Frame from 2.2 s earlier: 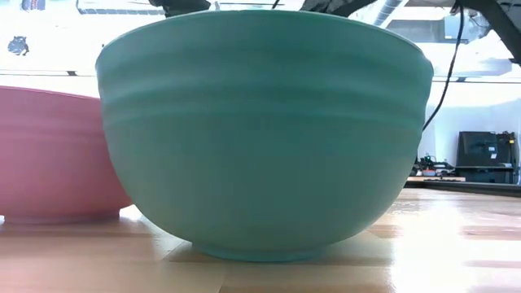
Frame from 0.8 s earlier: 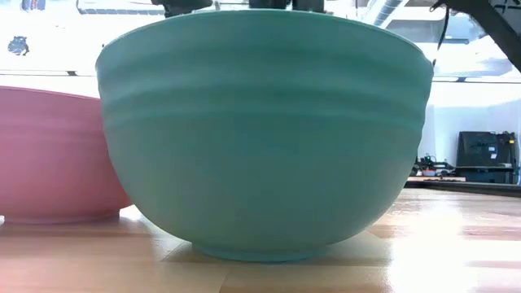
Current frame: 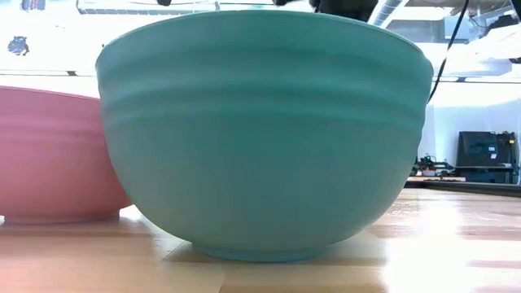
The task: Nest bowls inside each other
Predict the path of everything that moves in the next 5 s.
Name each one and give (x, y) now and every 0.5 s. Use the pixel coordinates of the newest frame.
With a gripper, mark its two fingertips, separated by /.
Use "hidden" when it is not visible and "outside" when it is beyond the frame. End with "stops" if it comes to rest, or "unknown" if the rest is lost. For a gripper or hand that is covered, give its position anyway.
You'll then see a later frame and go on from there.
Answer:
bright teal bowl: hidden hidden hidden hidden hidden hidden hidden (208, 28) (249, 17) (289, 20) hidden
left gripper: outside outside (181, 69)/(189, 61) (186, 78)/(194, 71) (192, 86)/(198, 81) (194, 90)/(200, 85) (189, 73)/(194, 70) (182, 33)/(188, 32) outside (248, 7)/(256, 7) (277, 38)/(284, 37)
right gripper: (297, 41)/(319, 42) (289, 41)/(311, 42) (285, 11)/(291, 8) outside outside outside outside outside outside (418, 5)/(425, 0) (420, 14)/(425, 1)

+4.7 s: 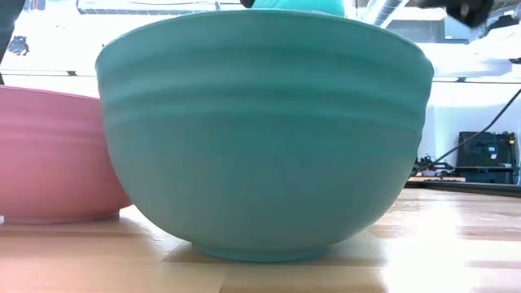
left gripper: (248, 7)/(256, 7) (296, 59)/(302, 57) (314, 82)/(319, 81) (314, 89)/(325, 87) (313, 87)/(330, 85) (325, 73)/(344, 72) outside outside outside outside (168, 15)/(168, 4)
right gripper: (418, 5)/(425, 0) (420, 20)/(425, 1) (421, 24)/(425, 2) (421, 24)/(425, 2) (420, 24)/(424, 2) (419, 23)/(423, 1) (418, 23)/(422, 1) (418, 23)/(422, 1) (412, 13)/(418, 0) outside (370, 20)/(376, 4)

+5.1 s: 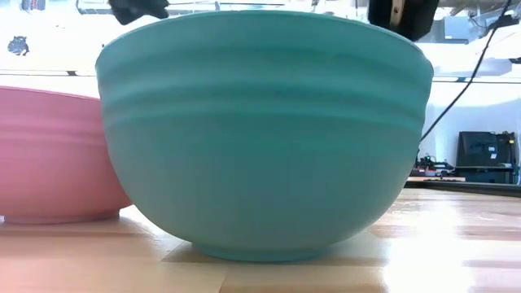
sage green bowl: (264, 133) (265, 128) (267, 121) (269, 127) (272, 137) (274, 142) (266, 141) (253, 138) (315, 76) (322, 2) (311, 6)
pink bowl: (54, 153) (54, 153) (54, 153) (54, 153) (54, 153) (54, 153) (50, 153) (43, 152) (44, 155) (46, 159) (46, 159)
left gripper: (168, 15)/(168, 4) (160, 2)/(155, 1) outside outside outside outside outside outside outside outside outside
right gripper: (370, 20)/(376, 4) (313, 68)/(335, 64) (312, 97)/(324, 95) (307, 115)/(319, 113) (300, 127)/(320, 124) (299, 133)/(323, 129) (293, 134)/(313, 131) (281, 134)/(294, 132) outside outside outside

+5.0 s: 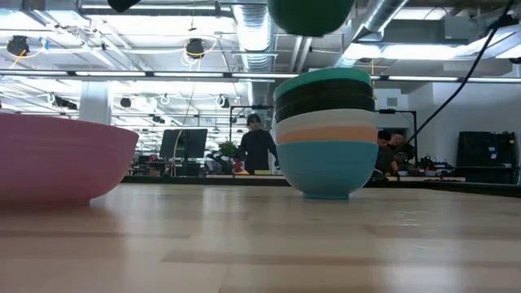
sage green bowl: (311, 6) (314, 49) (330, 78) (330, 86) (328, 73) stops
bright teal bowl: (324, 100) (324, 100) (328, 101) (329, 99) (328, 88) stops
left gripper: outside outside outside outside outside outside outside (144, 82)/(101, 74) (123, 113)/(95, 104) (107, 136)/(95, 126) (111, 126)/(111, 119)
right gripper: outside (344, 45)/(352, 43) (352, 77)/(360, 75) (340, 83)/(352, 81) (318, 71)/(340, 68) outside outside outside outside outside outside

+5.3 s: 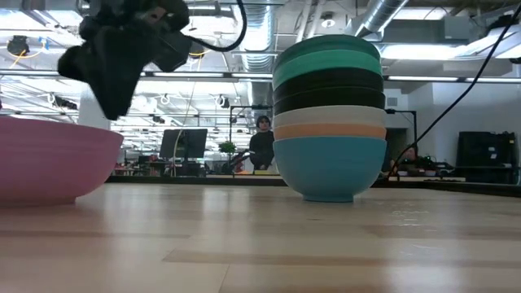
pink bowl: (37, 160) (33, 160) (30, 160) (30, 160) (36, 160) (43, 160) (62, 160) (80, 160) (118, 149) (176, 44) (240, 24)
left gripper: (113, 120)/(121, 115) (115, 119)/(124, 114) (117, 118)/(126, 113) (116, 120)/(127, 115) (112, 128)/(126, 121) (108, 135)/(125, 127) (134, 135)/(155, 128) (145, 165)/(155, 170) (154, 143)/(159, 151) outside outside

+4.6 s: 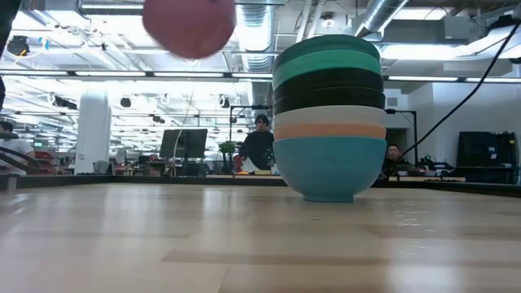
sage green bowl: (327, 71) (327, 71) (326, 71) (315, 77) (304, 81) stops
pink bowl: (189, 18) (253, 25) (290, 42) (295, 50) (297, 59) (299, 67) stops
bright teal bowl: (327, 85) (327, 85) (327, 85) (316, 89) (306, 93) stops
black bowl: (328, 103) (328, 103) (328, 103) (318, 106) (307, 108) stops
black bowl: (329, 120) (329, 120) (329, 120) (318, 123) (308, 125) stops
white bowl: (329, 138) (329, 138) (329, 138) (318, 140) (308, 141) stops
orange bowl: (330, 155) (330, 155) (330, 155) (319, 155) (308, 155) stops
blue bowl: (330, 168) (330, 168) (330, 168) (319, 168) (308, 168) stops
left gripper: outside outside (318, 28)/(325, 30) (317, 27)/(323, 29) (319, 35)/(334, 39) outside outside outside (101, 5)/(91, 2) (44, 1)/(31, 4) (44, 0)/(31, 4)

